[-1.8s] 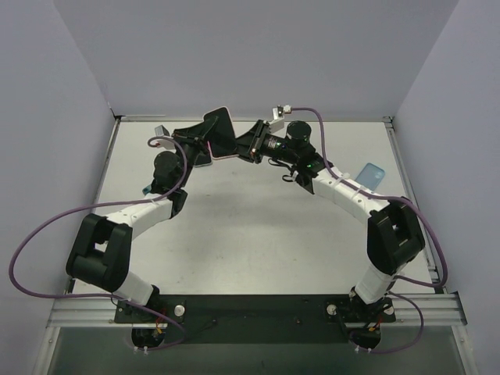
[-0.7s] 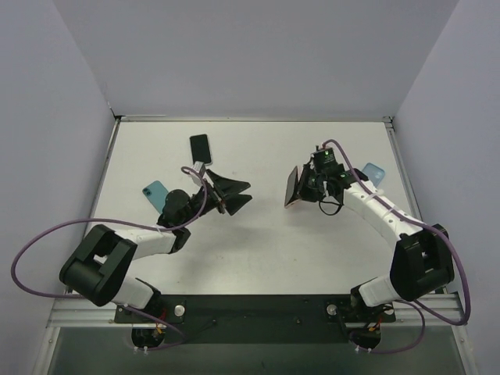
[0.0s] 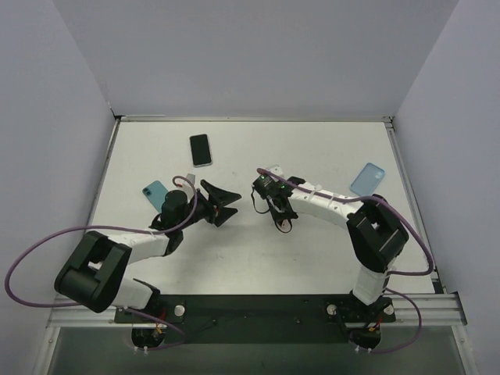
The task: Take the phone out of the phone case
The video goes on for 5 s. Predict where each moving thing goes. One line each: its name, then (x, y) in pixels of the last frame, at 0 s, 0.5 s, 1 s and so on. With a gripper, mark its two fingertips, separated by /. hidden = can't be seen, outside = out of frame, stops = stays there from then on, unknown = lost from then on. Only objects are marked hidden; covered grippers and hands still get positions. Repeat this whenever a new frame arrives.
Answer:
black phone: (279, 209) (276, 208) (274, 207) (273, 207) (274, 206) (273, 202) (267, 200) (260, 196) (250, 172) (224, 196) (211, 211)
pink phone case: (280, 210) (279, 209) (277, 208) (276, 208) (276, 207) (275, 203) (271, 202) (269, 205) (282, 205) (315, 204) (330, 205)
robot's left gripper: (236, 209)/(240, 195) (250, 220)/(253, 210) (260, 218)/(265, 210) (266, 214)/(272, 210) (271, 211)/(271, 211) (270, 207)/(270, 207) (263, 206)/(263, 206) (254, 202)/(254, 202) (244, 178)/(244, 178) (208, 196)/(208, 196) (207, 215)/(207, 215)
robot's right gripper: (283, 217)/(286, 216) (279, 218)/(282, 217) (275, 217)/(278, 216) (274, 216)/(277, 216) (274, 216)/(277, 216) (276, 213)/(279, 213) (269, 213)/(272, 212) (273, 214)/(276, 213) (286, 217)/(289, 216) (327, 207)/(329, 209) (331, 209)/(346, 222)

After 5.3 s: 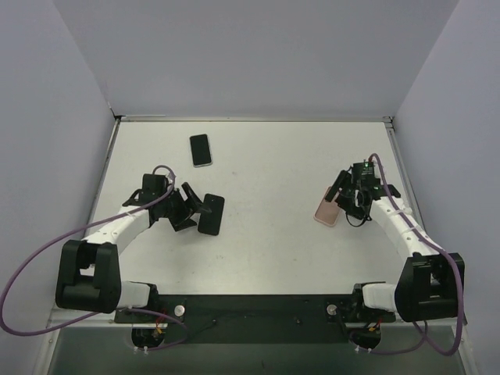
black phone: (211, 216) (211, 216) (211, 216) (211, 216) (211, 216) (211, 217) (211, 227) stops
teal phone with black screen: (201, 150) (201, 150) (201, 150) (201, 150) (202, 152) (212, 168) (249, 202) (253, 211) (258, 208) (268, 197) (253, 203)
clear phone case: (201, 150) (201, 150) (201, 150) (201, 150) (202, 152) (212, 168) (249, 202) (253, 211) (258, 208) (268, 197) (253, 203)
robot's left gripper: (195, 223)/(210, 211) (175, 191)/(196, 181) (186, 172)/(208, 166) (192, 168)/(213, 162) (192, 165)/(211, 161) (202, 183)/(222, 179) (237, 215)/(257, 211) (242, 224)/(262, 220) (245, 224)/(266, 219) (236, 194)/(246, 184) (243, 195)/(246, 184)
robot's right gripper: (329, 200)/(346, 212) (314, 199)/(333, 208) (308, 201)/(328, 208) (306, 201)/(326, 207) (304, 200)/(324, 206) (301, 200)/(321, 207) (287, 200)/(303, 211) (262, 205)/(273, 216) (257, 209)/(258, 211) (265, 200)/(266, 201) (251, 208)/(252, 209)

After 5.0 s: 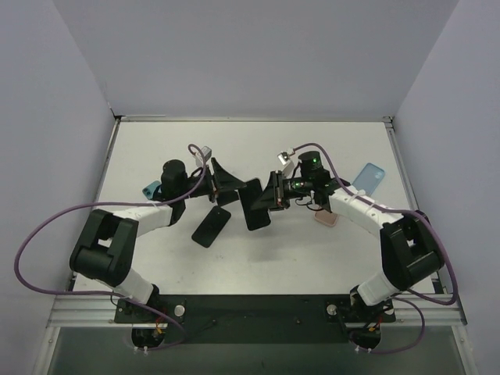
teal phone with black screen: (254, 204) (242, 197) (238, 195) (235, 193) (235, 191) (234, 188) (231, 185) (231, 184) (223, 151) (217, 133) (207, 122)
clear phone case: (254, 204) (242, 197) (238, 195) (235, 193) (235, 191) (234, 188) (231, 185) (231, 184) (223, 151) (217, 133) (207, 122)
robot's left gripper: (243, 195)/(246, 184) (247, 189)/(247, 188) (240, 187)/(241, 186) (239, 186)/(239, 183) (240, 182)/(240, 181) (238, 180)/(238, 178) (235, 177)/(235, 175) (234, 176)/(234, 175) (226, 136)/(226, 135) (219, 119)/(219, 118) (206, 106)/(205, 105)
robot's right gripper: (252, 208)/(253, 209) (239, 200)/(239, 202) (243, 202)/(246, 208) (240, 200)/(241, 202) (240, 196)/(241, 200) (246, 195)/(246, 199) (248, 195)/(247, 200) (248, 195)/(247, 197) (245, 157)/(244, 160) (240, 140)/(238, 143) (233, 125)/(230, 128)

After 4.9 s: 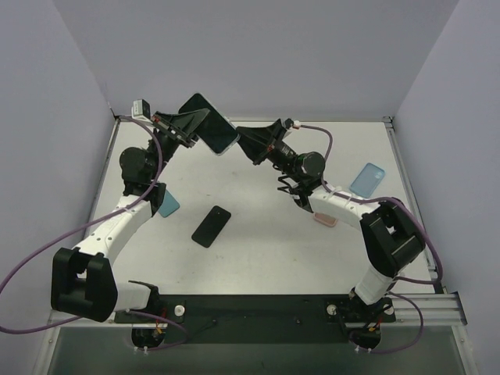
teal phone with black screen: (209, 124) (200, 114) (197, 116) (198, 119) (203, 129) (240, 161) (277, 173) hidden hidden (272, 200) (268, 198)
clear phone case: (209, 124) (200, 114) (197, 116) (198, 119) (203, 129) (240, 161) (277, 173) hidden hidden (276, 200) (286, 197)
robot's left gripper: (209, 110)/(208, 109) (198, 99)/(196, 98) (196, 100)/(195, 99) (200, 103)/(198, 102) (205, 111)/(204, 110) (239, 156)/(232, 139) (248, 179)/(243, 161) (245, 196)/(247, 178) (246, 210)/(251, 193) (257, 213)/(266, 199) (260, 208)/(277, 203)
robot's right gripper: (235, 130)/(232, 133) (227, 117)/(224, 120) (222, 124)/(223, 127) (211, 136)/(212, 138) (208, 148)/(208, 150) (254, 175)/(255, 177) (280, 181)/(282, 182) (287, 209)/(290, 209) (285, 217)/(289, 217) (282, 212)/(284, 212) (285, 213)/(287, 213)

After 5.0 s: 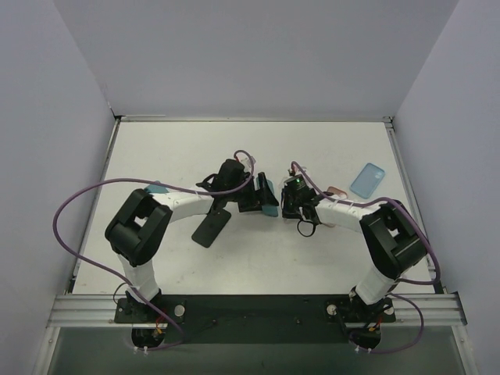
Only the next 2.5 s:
clear phone case: (285, 197) (291, 194) (298, 191) (304, 188) stops
robot's left gripper: (261, 208)/(277, 203) (259, 209)/(272, 206) (258, 202)/(271, 198) (246, 192)/(260, 188) (218, 183)/(234, 179) (184, 206)/(203, 202)
robot's right gripper: (284, 213)/(287, 213) (292, 217)/(294, 217) (302, 188)/(304, 189) (298, 193)/(314, 205) (324, 190)/(344, 203) (343, 221)/(364, 235)

